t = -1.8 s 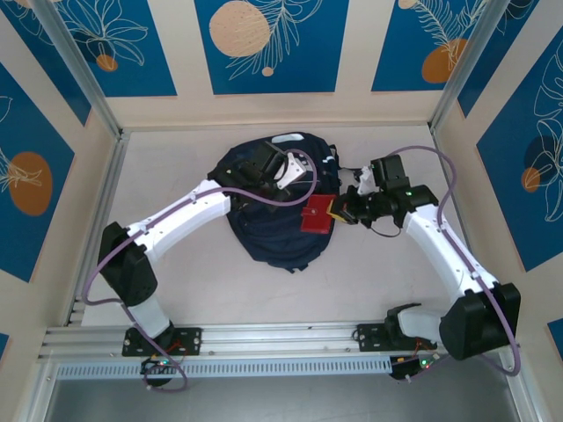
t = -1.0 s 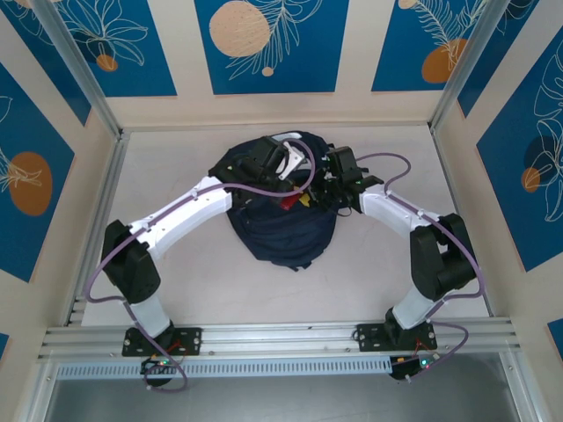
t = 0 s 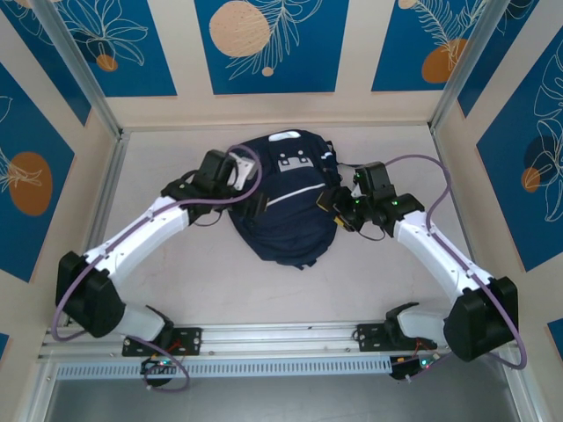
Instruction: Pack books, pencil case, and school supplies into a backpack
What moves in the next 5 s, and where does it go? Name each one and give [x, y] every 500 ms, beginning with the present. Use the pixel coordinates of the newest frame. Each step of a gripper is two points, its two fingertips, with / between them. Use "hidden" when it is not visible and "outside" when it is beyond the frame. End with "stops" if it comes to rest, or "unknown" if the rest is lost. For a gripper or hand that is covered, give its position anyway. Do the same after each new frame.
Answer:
left gripper: [267, 204]/[259, 215] [251, 222]/[248, 226] [250, 219]/[247, 222] [252, 221]/[249, 224] [247, 221]/[245, 224] [245, 225]/[241, 228] [248, 225]/[244, 229] [245, 217]/[243, 221] [250, 233]/[247, 236] [253, 227]/[248, 234] [254, 223]/[249, 229]
right gripper: [318, 200]/[336, 221] [311, 205]/[329, 224] [305, 208]/[326, 228] [305, 208]/[326, 228] [293, 219]/[313, 235] [288, 223]/[307, 238] stops

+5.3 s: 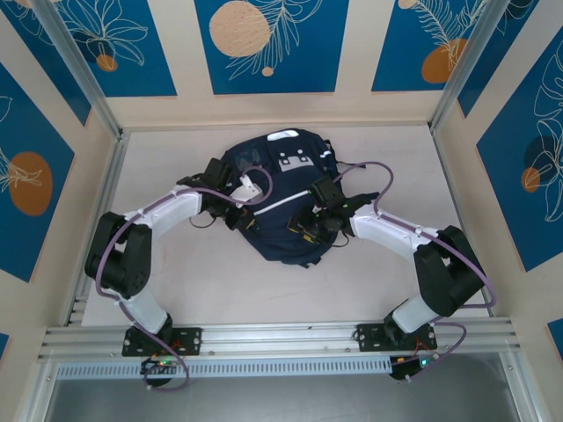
navy blue backpack: [281, 194] [281, 194] [281, 194] [289, 189] [292, 188] [306, 188] [311, 192] [311, 192] [311, 193] [311, 193] [288, 192]
left gripper: [253, 222]/[251, 226] [253, 226]/[250, 230] [257, 235]/[255, 239] [259, 201]/[256, 206] [267, 186]/[253, 201] [281, 194]/[275, 203] [285, 203]/[281, 210] [286, 203]/[281, 210] [287, 203]/[282, 210] [288, 199]/[283, 207] [252, 193]/[236, 210]
right gripper: [289, 225]/[305, 238] [290, 227]/[305, 240] [290, 227]/[305, 240] [311, 218]/[321, 228] [318, 210]/[329, 221] [296, 224]/[300, 231] [289, 223]/[292, 228] [292, 222]/[294, 226] [294, 220]/[296, 224] [315, 220]/[318, 226] [289, 220]/[295, 229]

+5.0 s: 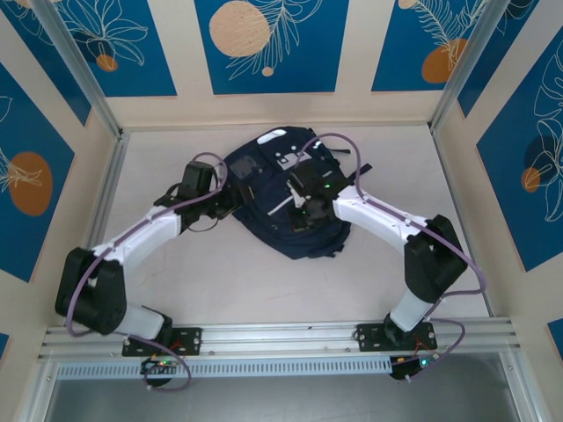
navy blue backpack: [288, 192] [271, 195] [272, 194] [270, 192] [271, 184] [254, 192] [241, 199] [243, 199] [248, 196] stops
left gripper: [252, 193]/[236, 210] [246, 208]/[235, 228] [245, 215]/[242, 220] [241, 214]/[238, 218] [223, 217]/[221, 222] [225, 210]/[217, 223] [226, 206]/[215, 224] [225, 211]/[219, 220] [232, 205]/[223, 218] [211, 200]/[204, 210] [196, 205]/[195, 210]
right gripper: [289, 220]/[295, 229] [255, 223]/[263, 231] [260, 226]/[265, 231] [303, 207]/[306, 212] [317, 186]/[320, 191] [279, 207]/[289, 214] [251, 223]/[267, 232] [265, 218]/[279, 226] [279, 204]/[286, 211] [317, 183]/[319, 190] [343, 183]/[343, 189]

